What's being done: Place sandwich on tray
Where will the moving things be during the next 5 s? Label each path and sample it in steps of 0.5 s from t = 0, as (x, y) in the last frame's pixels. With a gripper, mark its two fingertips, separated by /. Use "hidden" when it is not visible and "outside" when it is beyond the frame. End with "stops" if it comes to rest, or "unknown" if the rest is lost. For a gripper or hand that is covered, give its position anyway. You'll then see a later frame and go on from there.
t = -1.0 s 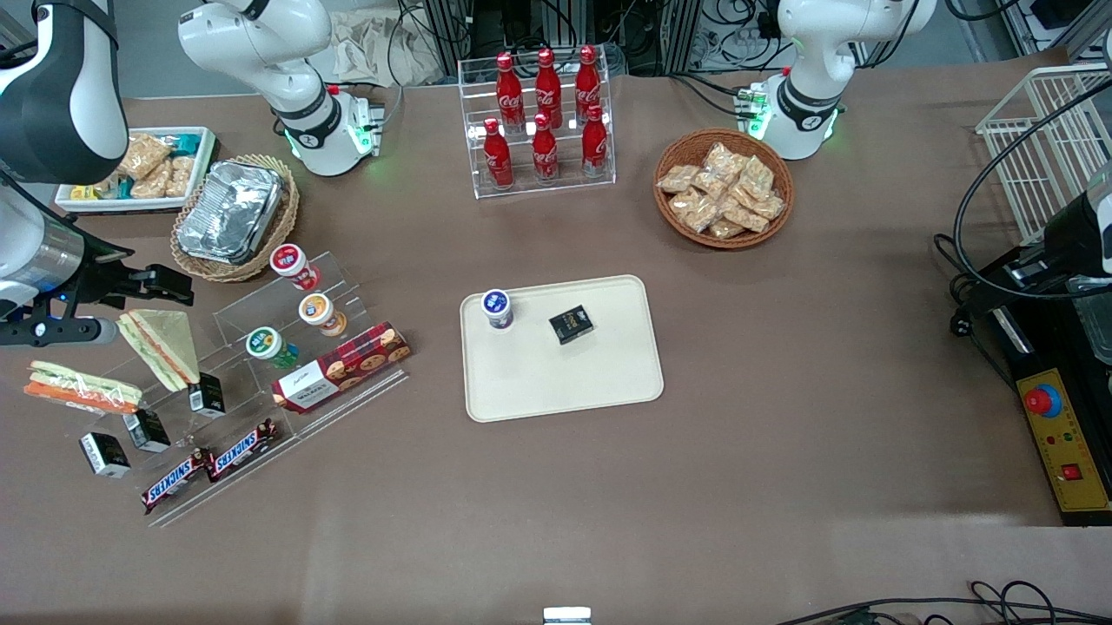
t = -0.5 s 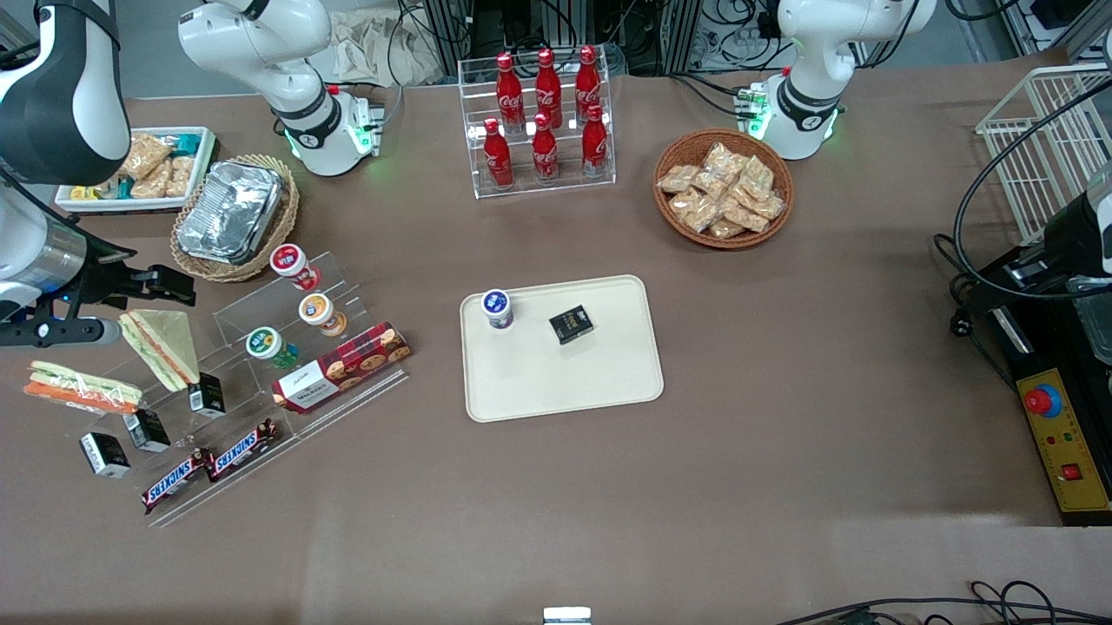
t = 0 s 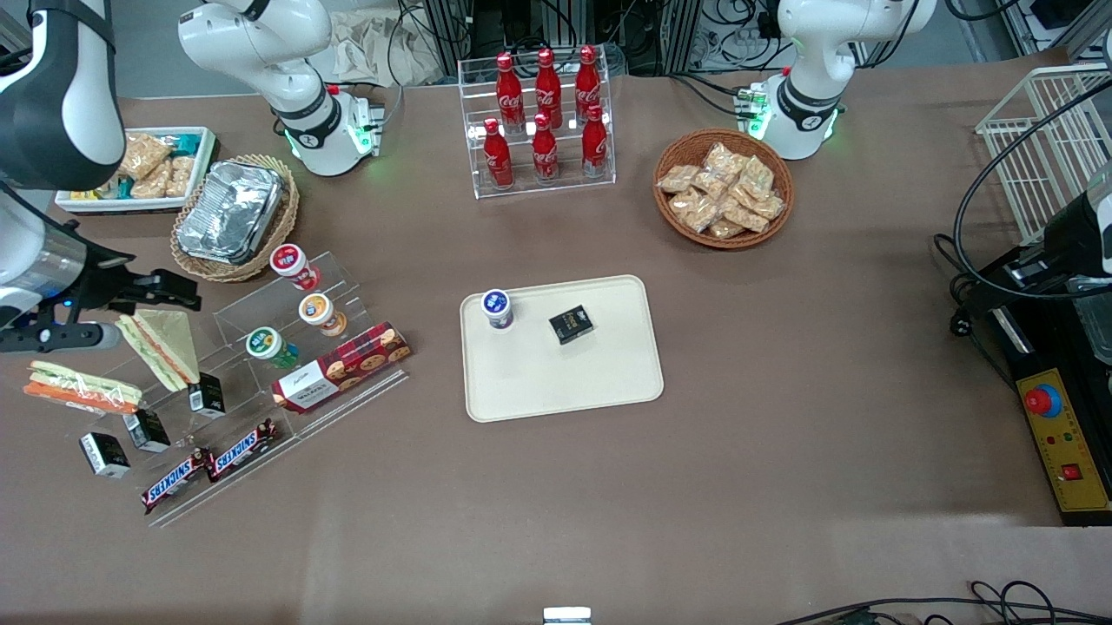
wrapped sandwich with orange filling: (82, 387) (82, 387) (82, 387) (82, 387) (82, 387) (82, 387) (82, 387) (83, 393) (74, 398) (108, 399) (245, 388)
gripper: (137, 308)/(197, 304) (63, 332)/(125, 313) (10, 364)/(76, 333) outside/(49, 347) (3, 416)/(47, 365) (27, 415)/(65, 366) (51, 416)/(84, 367) (75, 403)/(89, 381) (65, 401)/(73, 388) (99, 405)/(106, 391) (254, 381)/(257, 369)

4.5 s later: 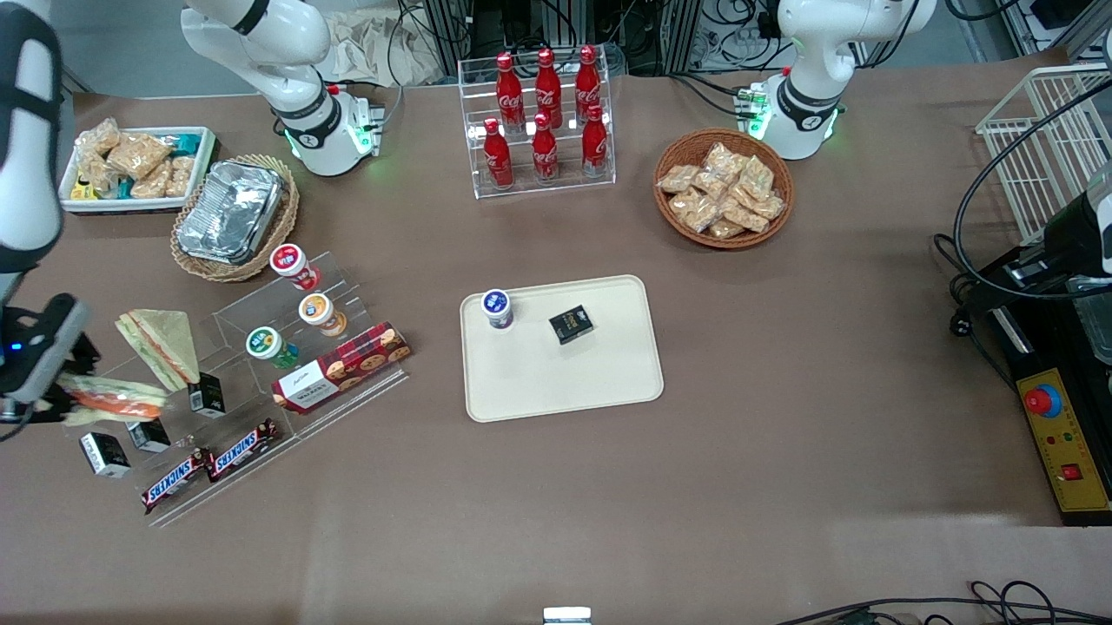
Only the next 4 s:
wrapped sandwich with orange filling: (106, 399) (243, 389) (380, 378) (488, 371) (510, 378) (531, 384) (544, 392) stops
gripper: (97, 405)/(105, 391) (251, 382)/(254, 370) (412, 360)/(413, 349) (485, 381)/(484, 371) (529, 384)/(529, 375) (536, 386)/(536, 377) (539, 403)/(539, 390) (534, 414)/(541, 373) (392, 398)/(433, 353)

